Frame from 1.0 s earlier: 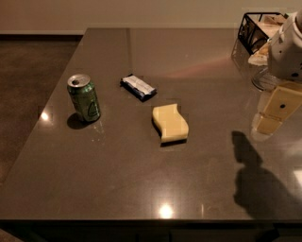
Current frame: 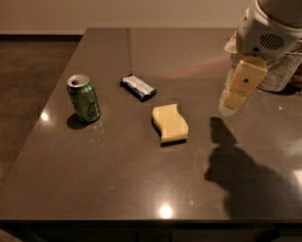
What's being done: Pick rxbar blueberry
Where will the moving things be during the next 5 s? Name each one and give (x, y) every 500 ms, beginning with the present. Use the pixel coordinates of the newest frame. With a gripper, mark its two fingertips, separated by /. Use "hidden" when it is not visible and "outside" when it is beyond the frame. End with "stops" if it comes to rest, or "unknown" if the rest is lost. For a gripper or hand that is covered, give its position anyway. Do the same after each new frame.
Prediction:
blue and white snack bar: (138, 87) (138, 87) (138, 87) (138, 87) (138, 87) (138, 87) (138, 87) (138, 87) (137, 86) (135, 86) (133, 77)
robot gripper: (226, 112)/(228, 49) (195, 102)/(207, 50) (163, 92)/(186, 52) (138, 87)/(168, 55) (128, 91)/(157, 61) (128, 93)/(155, 65) (130, 93)/(152, 70) (132, 92)/(148, 76) (135, 92)/(143, 81) (137, 85)/(142, 80) (137, 74)/(140, 70)

